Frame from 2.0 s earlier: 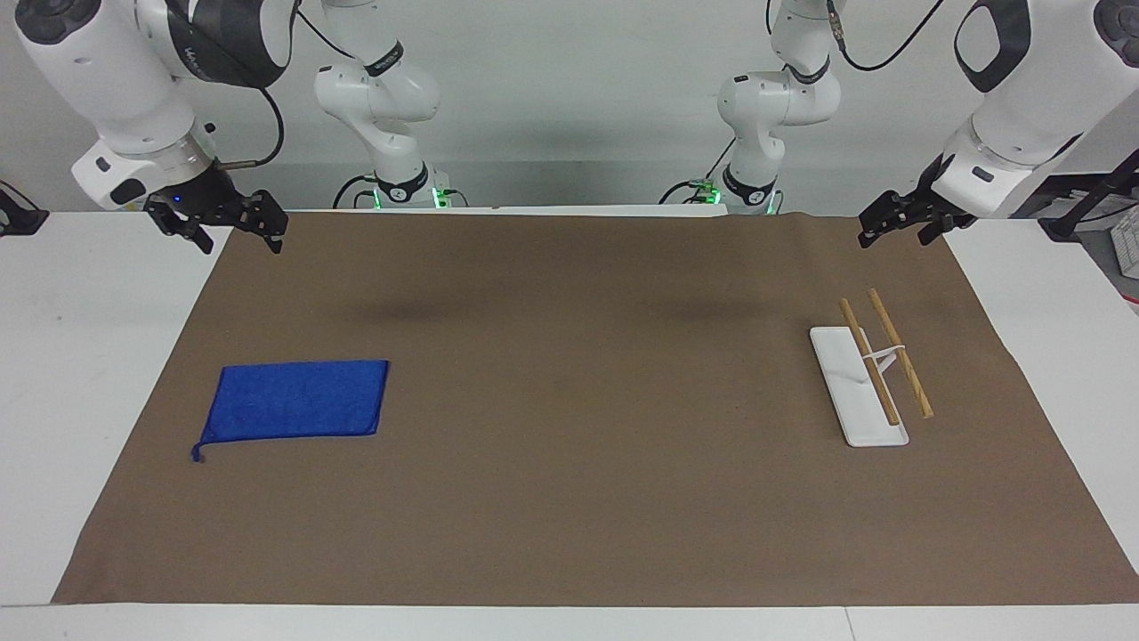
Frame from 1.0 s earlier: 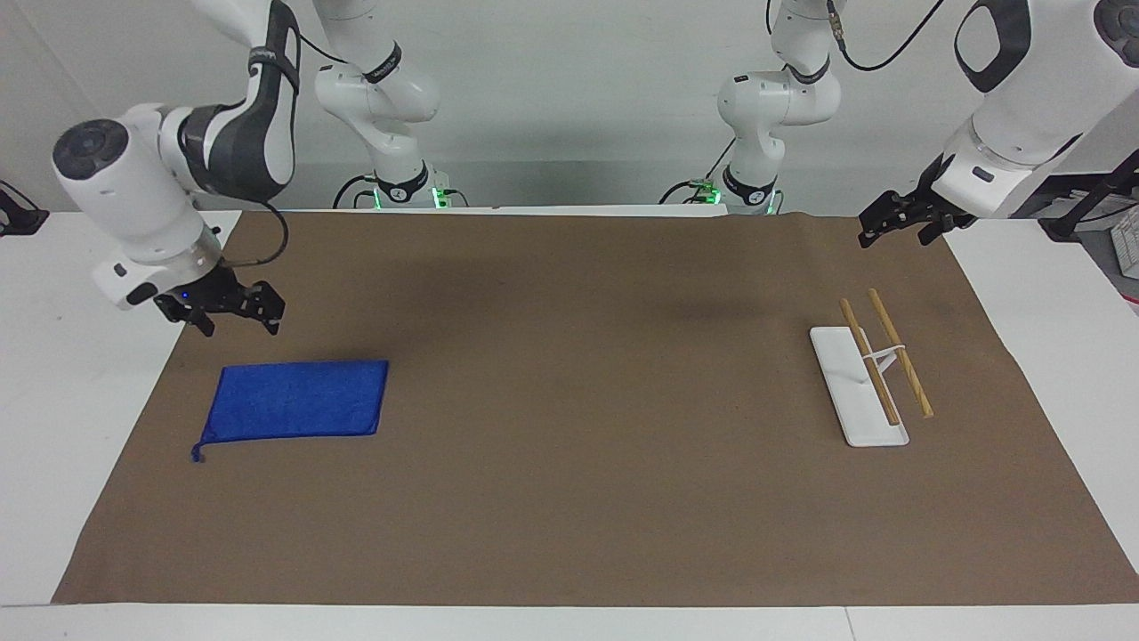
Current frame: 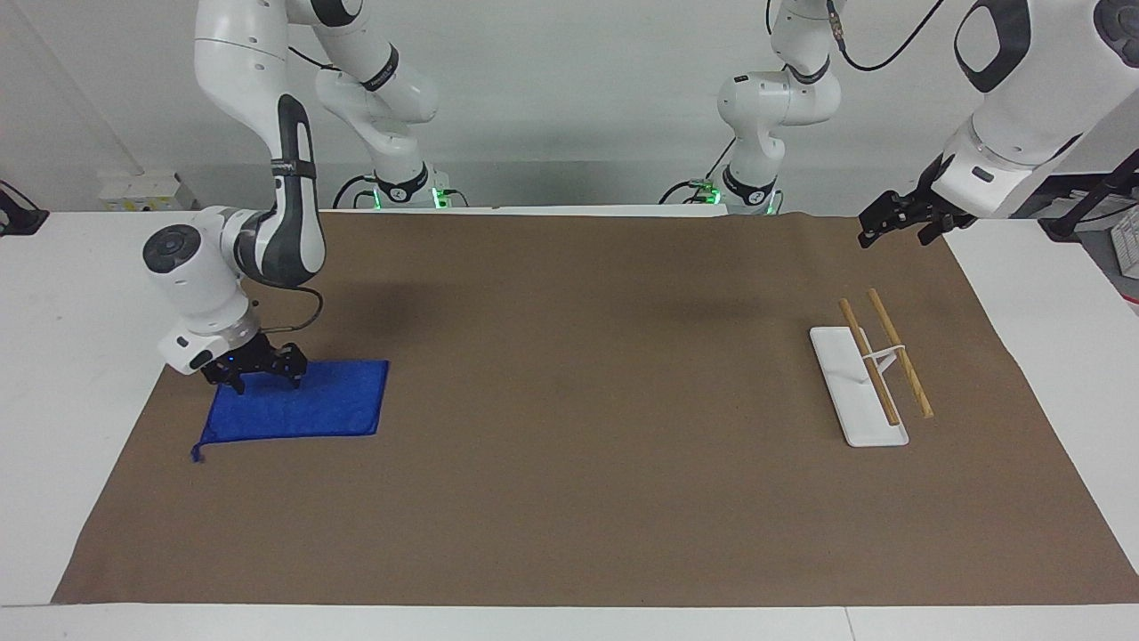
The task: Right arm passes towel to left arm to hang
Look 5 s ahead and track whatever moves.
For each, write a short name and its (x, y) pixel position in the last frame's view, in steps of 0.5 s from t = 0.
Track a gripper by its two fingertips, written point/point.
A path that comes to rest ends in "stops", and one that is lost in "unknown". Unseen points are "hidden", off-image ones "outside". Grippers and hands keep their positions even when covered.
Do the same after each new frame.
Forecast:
blue towel: (295, 401) (295, 401) (295, 401) (303, 399) (338, 387) (408, 359) (516, 331) (644, 304) (680, 290) stops
robot's left gripper: (866, 242)/(922, 239) (866, 242)/(922, 239) (866, 242)/(922, 239) (866, 242)/(921, 239) (872, 252)/(923, 239) (851, 290)/(863, 255) (790, 310)/(768, 269) (732, 312)/(712, 273) (714, 315)/(694, 279) (705, 317)/(699, 307) (709, 315)/(708, 314)
robot's right gripper: (245, 391)/(296, 386) (249, 401)/(300, 394) (254, 402)/(297, 396) (268, 403)/(288, 400) (296, 393)/(298, 393) (376, 351)/(378, 351) (534, 308)/(535, 308) (640, 289)/(641, 290) (670, 279)/(671, 280) stops

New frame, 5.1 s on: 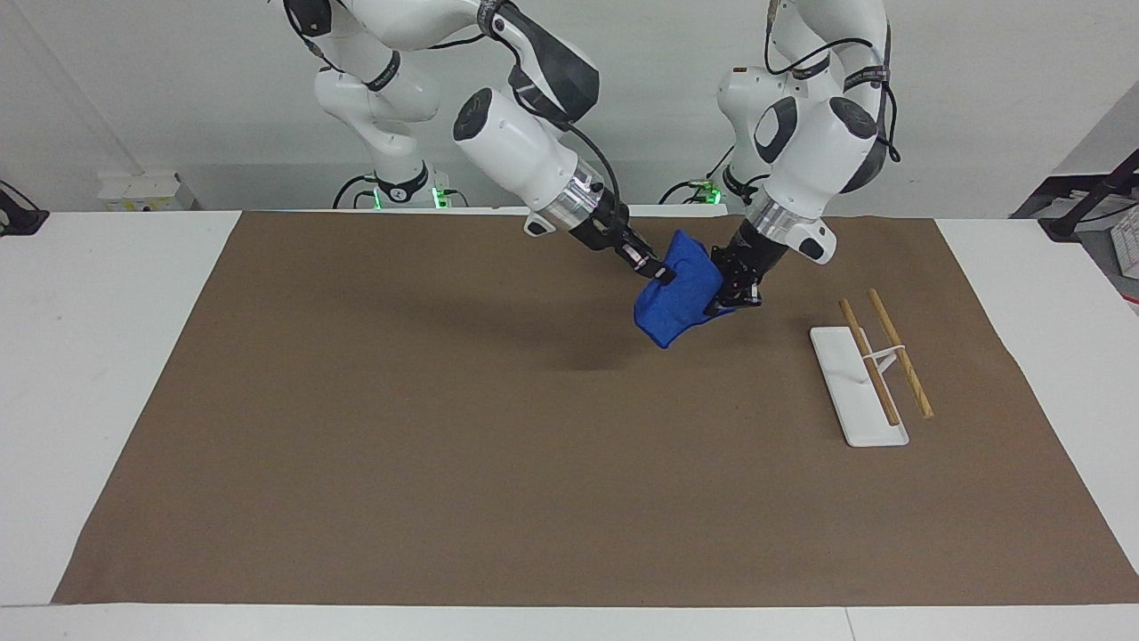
blue towel: (683, 292) (683, 334) (753, 362) (820, 364) (867, 368) (889, 374) (913, 372) (916, 370) (898, 367) (879, 377) (879, 377)
robot's left gripper: (709, 315)/(708, 314) (717, 322)/(716, 321) (787, 346)/(786, 344) (868, 351)/(867, 350) (908, 362)/(908, 361) (948, 363)/(947, 363) (992, 360)/(992, 359) (994, 351)/(994, 350) (958, 340)/(958, 339) (967, 343)/(970, 328) (994, 323)/(1007, 296)
robot's right gripper: (670, 279)/(671, 280) (657, 270)/(674, 290) (559, 320)/(601, 323) (357, 342)/(413, 339) (258, 296)/(317, 296) (242, 274)/(302, 274) (224, 275)/(286, 276) stops

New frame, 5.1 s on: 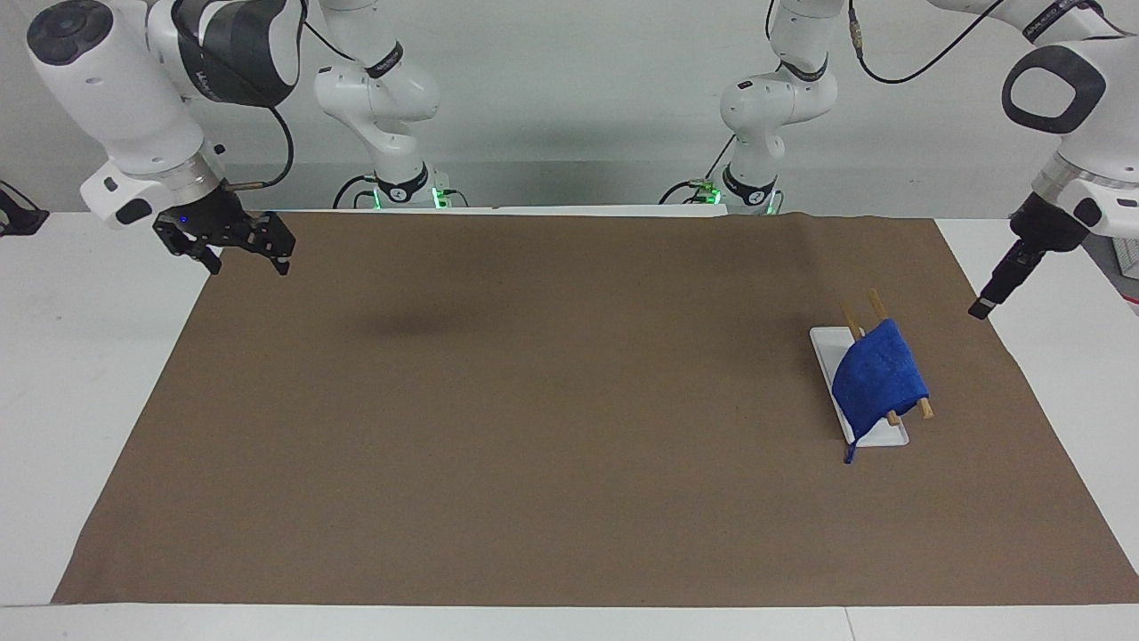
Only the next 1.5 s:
robot's left gripper: (984, 315)/(1001, 289) (873, 240)/(930, 229) (857, 229)/(914, 223) (856, 230)/(915, 228)

